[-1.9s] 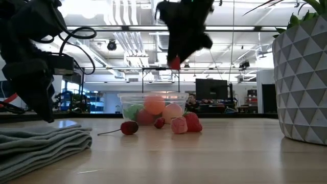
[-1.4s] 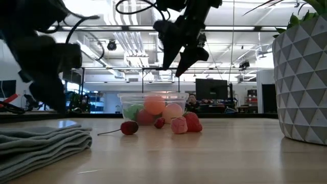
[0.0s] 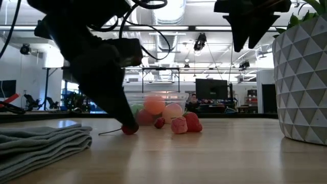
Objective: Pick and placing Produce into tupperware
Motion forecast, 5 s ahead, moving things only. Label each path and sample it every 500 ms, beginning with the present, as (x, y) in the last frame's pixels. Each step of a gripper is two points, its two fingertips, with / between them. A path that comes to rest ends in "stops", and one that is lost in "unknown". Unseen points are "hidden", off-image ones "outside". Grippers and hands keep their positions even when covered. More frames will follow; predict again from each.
dark red cherry with stem: (129, 128) (130, 127) (130, 127) (129, 126) (124, 119) hidden hidden hidden hidden hidden hidden
robot's left gripper: (131, 126)/(133, 125) (130, 124)/(130, 124) (128, 131)/(127, 133) (136, 130)/(137, 132) (137, 104)/(137, 104) (153, 75)/(155, 74) (143, 85)/(149, 81) (80, 84)/(77, 78) (25, 106)/(19, 100) stops
robot's right gripper: (238, 52)/(251, 49) (231, 50)/(242, 46) (228, 53)/(239, 48) (228, 53)/(240, 49) (228, 53)/(240, 49) (229, 53)/(242, 49) (226, 41)/(239, 40) (192, 66)/(204, 72) (178, 101)/(189, 105) (195, 108)/(204, 110) (190, 122)/(201, 124)

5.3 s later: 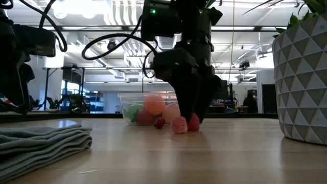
red strawberry: (191, 122) (185, 106) (168, 87) (157, 93) hidden hidden hidden hidden hidden hidden hidden
small red cherry: (159, 123) (159, 123) (159, 123) (159, 123) (159, 123) (159, 123) (159, 123) (160, 123) (160, 123) (164, 116) (166, 95)
robot's left gripper: (25, 108)/(18, 103) (25, 109)/(19, 103) (34, 105)/(29, 99) (60, 91)/(58, 82) (113, 90)/(105, 89) (157, 104)/(154, 106) (161, 116)/(159, 120) (161, 119)/(160, 120) (161, 121)/(160, 123) (161, 122)/(161, 122) (178, 71)/(179, 70)
robot's right gripper: (187, 123)/(199, 124) (191, 126)/(198, 127) (159, 58)/(167, 62) (166, 67)/(179, 71) (197, 38)/(212, 41) (227, 15)/(244, 22) (234, 29)/(251, 34) (235, 31)/(251, 35) stops

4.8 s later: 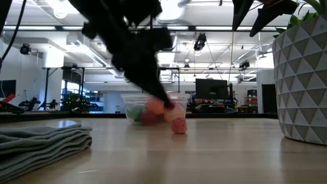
small red cherry: (170, 105) (160, 80) hidden hidden hidden hidden hidden hidden hidden hidden hidden
robot's left gripper: (168, 106)/(168, 106) (162, 75)/(163, 76) (152, 87)/(155, 87) (132, 81)/(137, 80) (86, 73)/(91, 67) (61, 88)/(66, 81) (54, 99)/(57, 94) (52, 103)/(53, 100) (52, 103)/(52, 101) stops
robot's right gripper: (234, 32)/(250, 36) (229, 31)/(244, 37) (222, 41)/(236, 48) (200, 27)/(212, 40) (200, 59)/(208, 68) (195, 83)/(200, 96) (179, 82)/(185, 95) (179, 127)/(185, 127) (170, 136)/(178, 130) (176, 139)/(180, 133) (181, 139)/(184, 136)

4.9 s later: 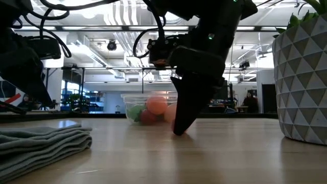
wrinkled pink fruit: (179, 125) (180, 110) (169, 101) (163, 96) hidden hidden hidden hidden hidden hidden hidden
robot's left gripper: (50, 104)/(50, 103) (50, 104)/(50, 103) (51, 104)/(51, 103) (52, 104)/(52, 102) (57, 92)/(56, 82) (86, 37)/(76, 16) (80, 34)/(69, 13) (74, 28)/(61, 7) (81, 38)/(71, 19) (85, 50)/(76, 32) (87, 69)/(80, 57)
robot's right gripper: (181, 139)/(184, 135) (179, 123)/(182, 123) (159, 58)/(165, 61) (155, 66)/(166, 73) outside/(161, 6) outside outside outside (260, 4)/(249, 22) (250, 11)/(242, 28) (248, 19)/(240, 34)

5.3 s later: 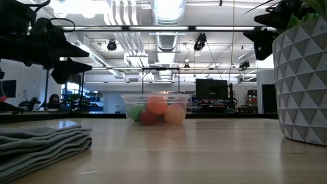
robot's left gripper: (90, 74)/(88, 63) (91, 71)/(89, 59) (91, 70)/(88, 58) (91, 69)/(88, 57) (92, 64)/(89, 51) stops
robot's right gripper: (251, 21)/(242, 34) (269, 18)/(255, 33) (260, 29)/(251, 42) (273, 16)/(260, 32) (274, 23)/(260, 38) (268, 42)/(257, 55) stops

